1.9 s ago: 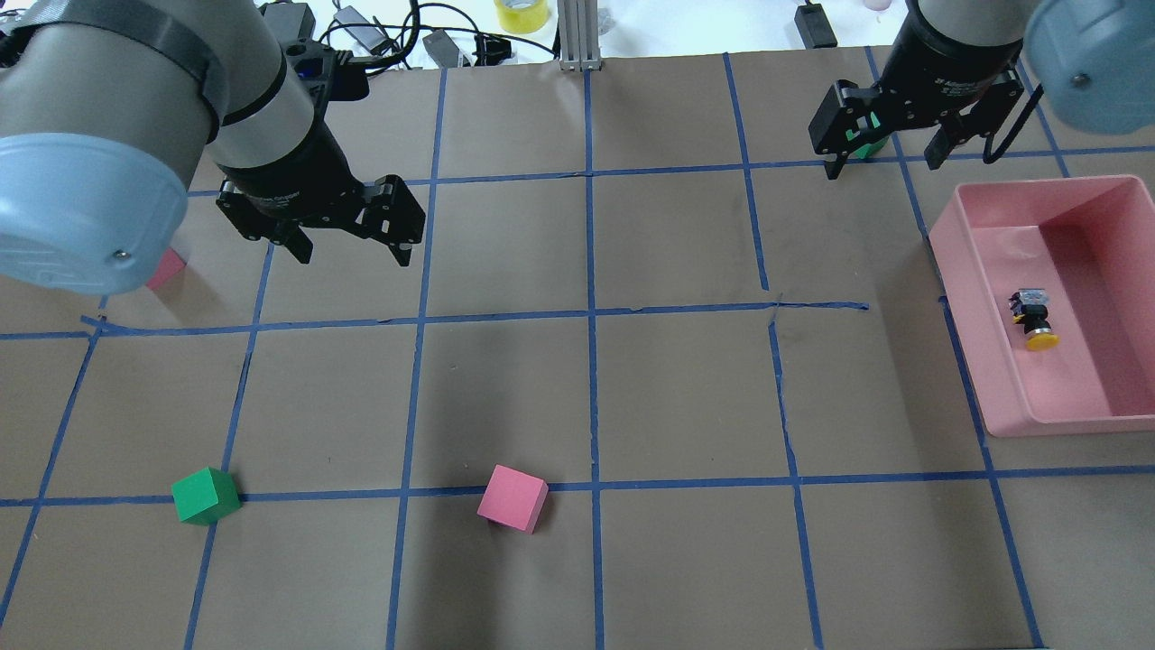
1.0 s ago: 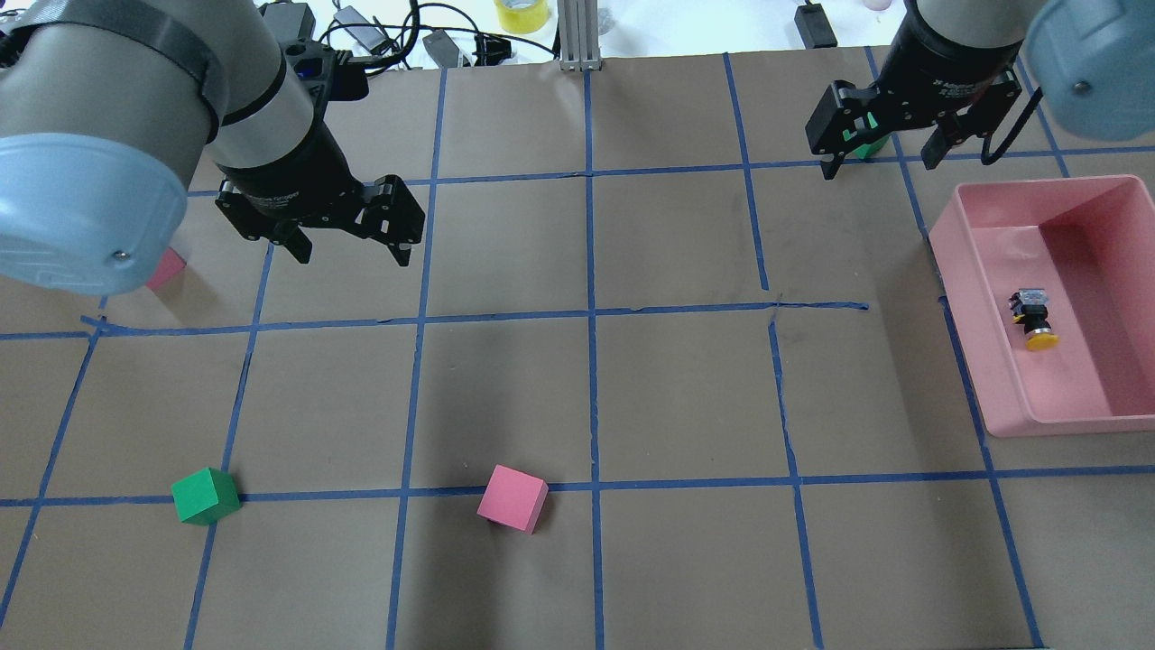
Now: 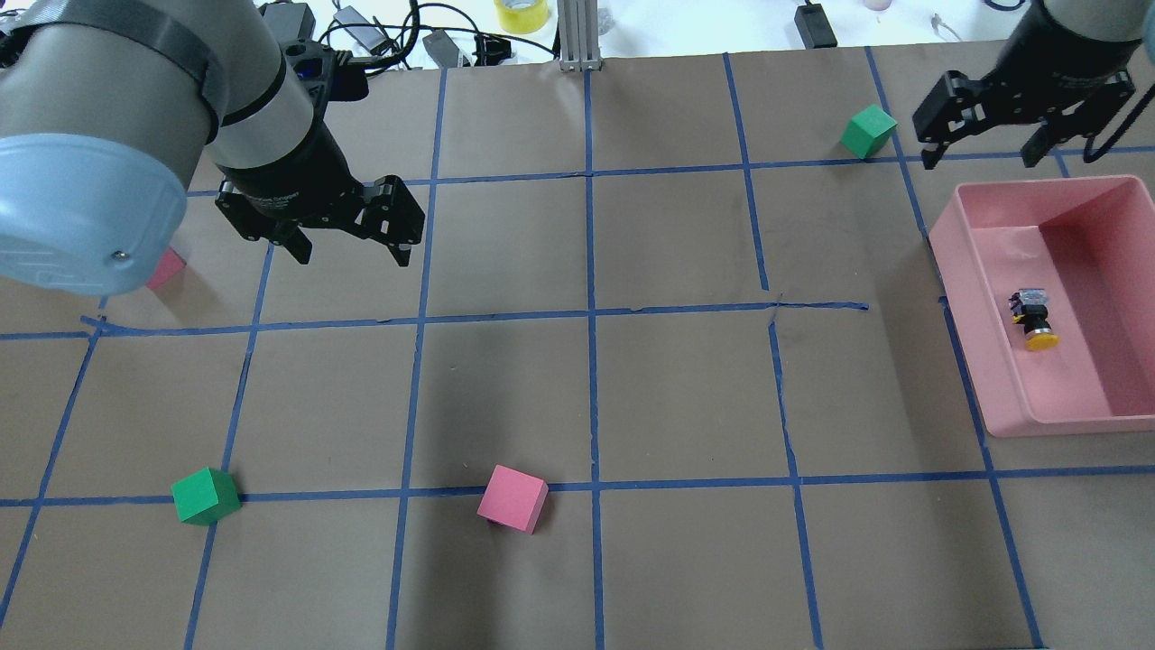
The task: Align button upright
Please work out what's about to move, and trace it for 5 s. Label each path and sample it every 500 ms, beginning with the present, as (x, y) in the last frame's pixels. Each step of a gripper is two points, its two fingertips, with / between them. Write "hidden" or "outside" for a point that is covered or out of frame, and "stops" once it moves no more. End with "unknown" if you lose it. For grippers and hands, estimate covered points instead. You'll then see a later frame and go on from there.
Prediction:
yellow-capped black push button: (1034, 320) (1034, 320) (1034, 320) (1034, 320) (1034, 320) (1034, 320) (1045, 294) (1060, 258) (1075, 222) (840, 193) (681, 227)
robot's right gripper: (928, 161)/(1021, 160) (1030, 205)/(1115, 205) (1022, 254)/(1099, 256) (1014, 292)/(1087, 295) (1011, 321)/(1083, 322) (1008, 329)/(1074, 330) (1030, 329)/(1056, 329) (1065, 289)/(1092, 289) (1063, 233)/(1092, 233) (820, 204)/(847, 203) (658, 241)/(681, 240)

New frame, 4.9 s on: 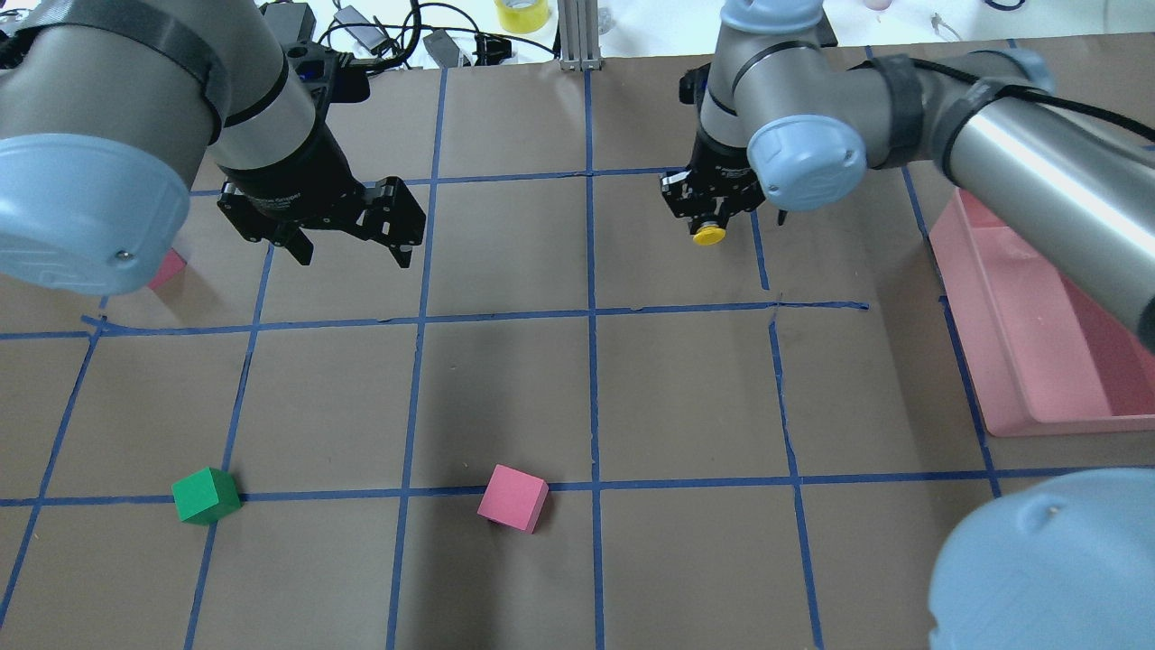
yellow-capped black push button: (706, 217) (616, 256) (571, 264) (573, 275) stops
robot's left gripper: (313, 259)/(403, 260) (313, 259)/(404, 260) (313, 259)/(404, 260) (313, 259)/(403, 260) (313, 259)/(404, 260) (315, 259)/(405, 261) (344, 269)/(428, 270) (436, 293)/(510, 299) (482, 324)/(551, 330) (524, 320)/(589, 322) (550, 316)/(612, 311)
robot's right gripper: (691, 229)/(715, 228) (603, 267)/(625, 266) (549, 269)/(570, 269) (558, 286)/(580, 285) (559, 288)/(591, 287) (560, 250)/(626, 250) (676, 203)/(754, 205) (738, 196)/(826, 194) (743, 193)/(831, 184) (754, 178)/(843, 171) (765, 171)/(855, 165)

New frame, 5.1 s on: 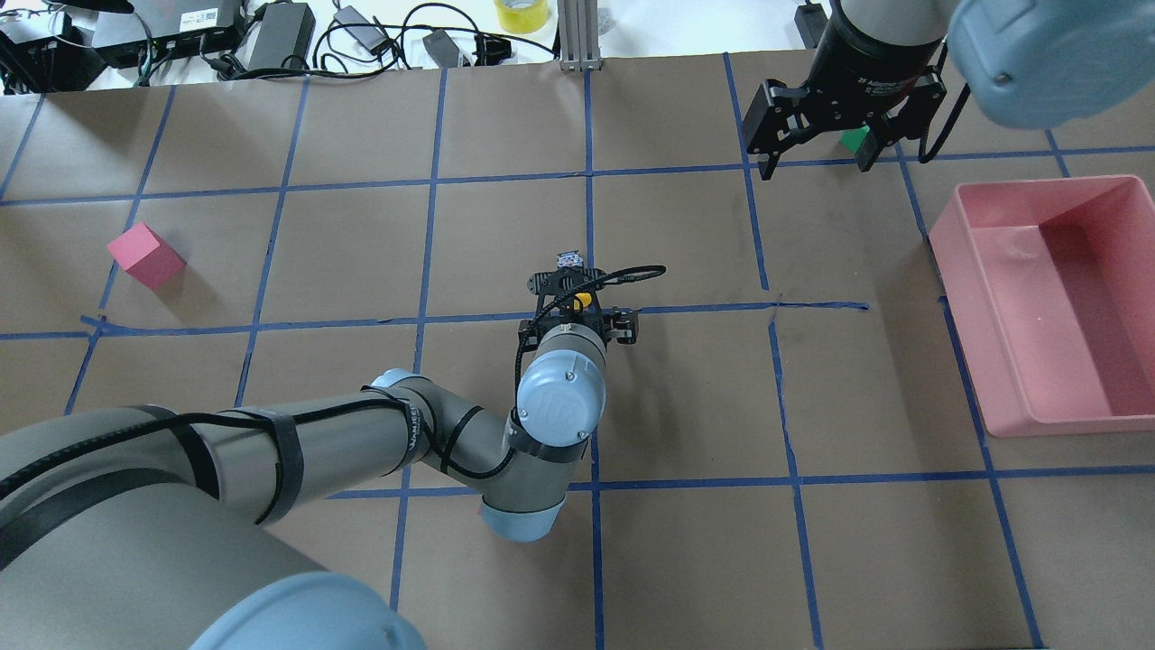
yellow-capped black push button: (574, 282) (574, 282) (574, 282) (574, 282) (574, 279) (576, 255) hidden (572, 283) (587, 287) (594, 295) (599, 303)
robot's left gripper: (551, 317)/(612, 311) (562, 301)/(616, 295) (563, 299)/(613, 296) (559, 299)/(597, 296) (562, 299)/(589, 296) (564, 278)/(593, 275) (561, 258)/(591, 257) (556, 290)/(587, 287) (579, 306)/(609, 297) (583, 308)/(610, 295) (590, 312)/(617, 298)
robot's right gripper: (767, 172)/(857, 165) (768, 171)/(858, 165) (768, 173)/(859, 167) (780, 180)/(872, 174) (800, 180)/(894, 176) stops

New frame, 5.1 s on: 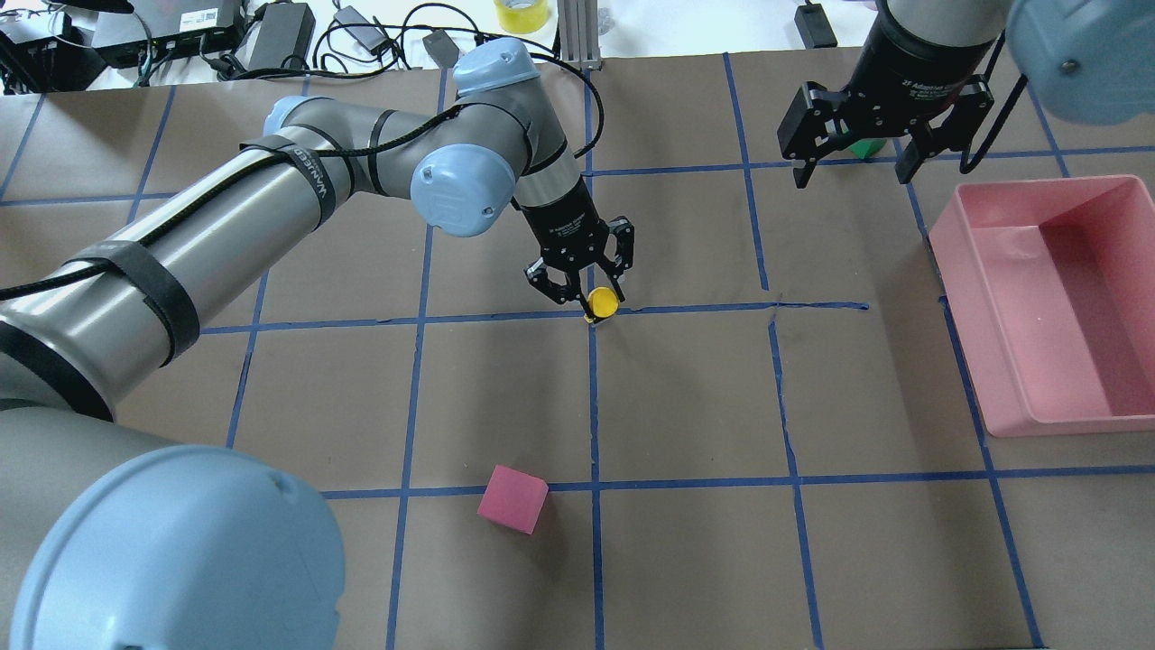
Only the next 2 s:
robot's left gripper: (591, 313)/(618, 299) (580, 315)/(623, 293) (539, 302)/(608, 273) (437, 308)/(524, 304) (311, 231)/(402, 235)

